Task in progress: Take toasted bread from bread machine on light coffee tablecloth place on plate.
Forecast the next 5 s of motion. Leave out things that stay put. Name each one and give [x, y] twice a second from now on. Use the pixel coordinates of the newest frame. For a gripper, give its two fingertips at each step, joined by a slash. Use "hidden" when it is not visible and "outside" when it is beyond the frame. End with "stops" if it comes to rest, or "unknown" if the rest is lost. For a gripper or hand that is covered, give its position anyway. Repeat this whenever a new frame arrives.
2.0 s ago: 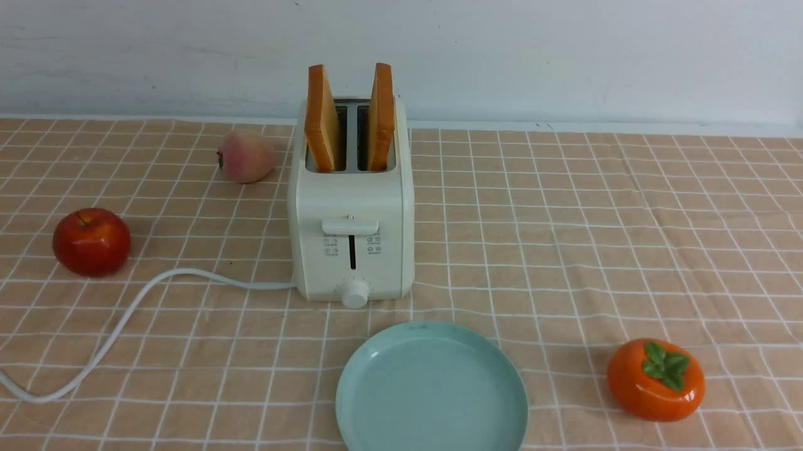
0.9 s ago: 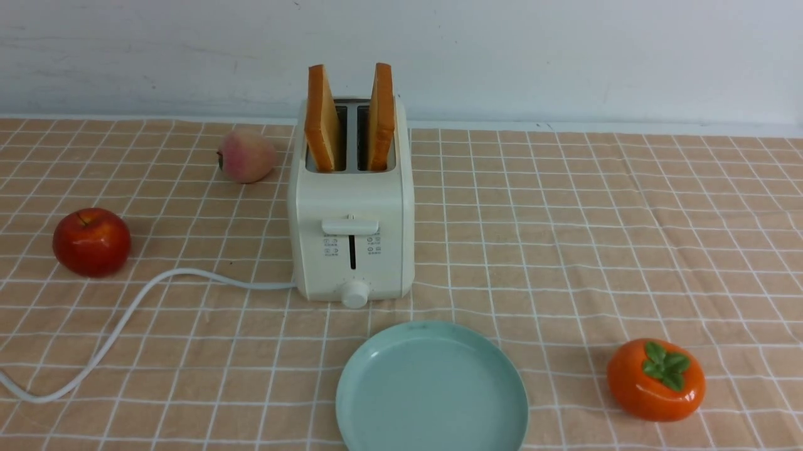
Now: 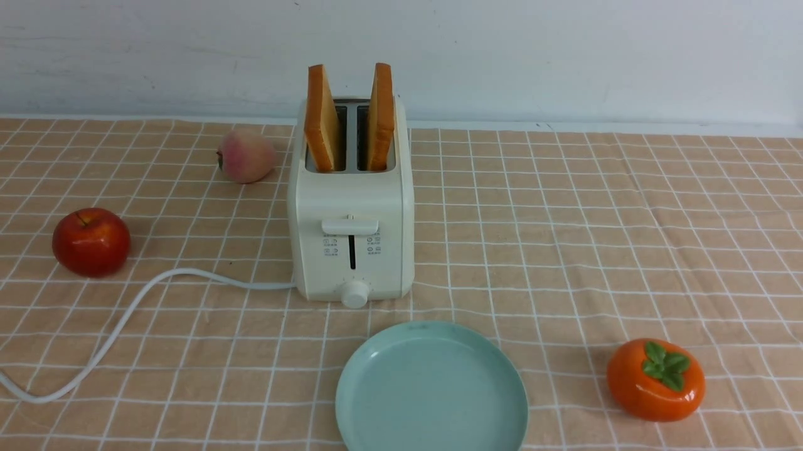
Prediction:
toasted bread slice: [380, 127] [380, 127] [380, 127] [380, 127] [380, 127] [381, 121] [382, 113] [399, 159] [439, 283] [423, 383] [424, 384]
robot's left gripper: outside outside outside outside outside/[34, 201] [31, 246]/[68, 240] [28, 251]/[66, 244] [28, 258]/[66, 251] [28, 262]/[66, 255] [35, 264]/[73, 256] [41, 269]/[78, 261]
robot's right gripper: outside outside outside outside [751, 143]/[783, 151] [429, 116]/[468, 119] [364, 133]/[401, 136] outside [573, 119]/[590, 118] [433, 392]/[444, 396] [440, 373]/[490, 353]

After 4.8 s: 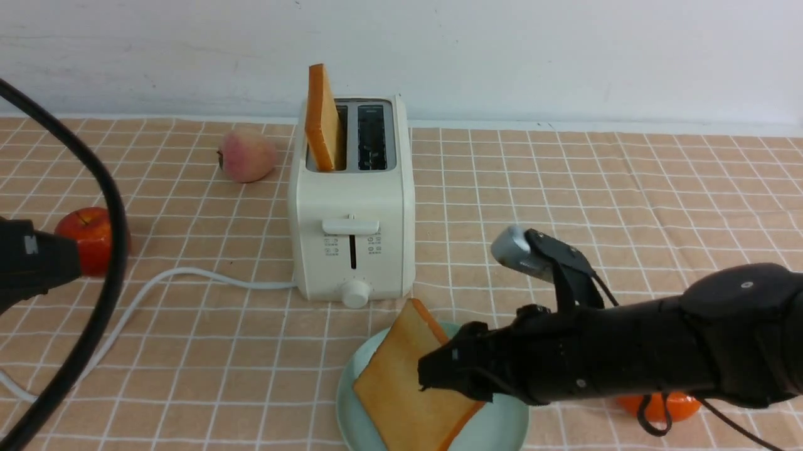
toasted bread slice: [420, 381] [430, 389] [437, 395] stops
toasted bread slice: [322, 127] [322, 127] [321, 110] [316, 70] [376, 22] [421, 255] [419, 363] [406, 382] [398, 387] stops
robot's left gripper: [40, 268]/[77, 260] [115, 262]/[149, 261] [260, 123]/[306, 120] [319, 132]/[338, 131] outside [426, 286]/[435, 280] [400, 383]/[409, 377] [342, 335]/[401, 330] [60, 310]/[73, 307] [11, 449]/[11, 449] outside
robot's right gripper: [416, 377]/[453, 379] [599, 302]/[649, 276] [656, 246]/[709, 224] [657, 294]/[708, 271] [664, 279]/[717, 254] [653, 250]/[706, 227] [653, 250]/[706, 227] [681, 285]/[730, 260] outside outside outside

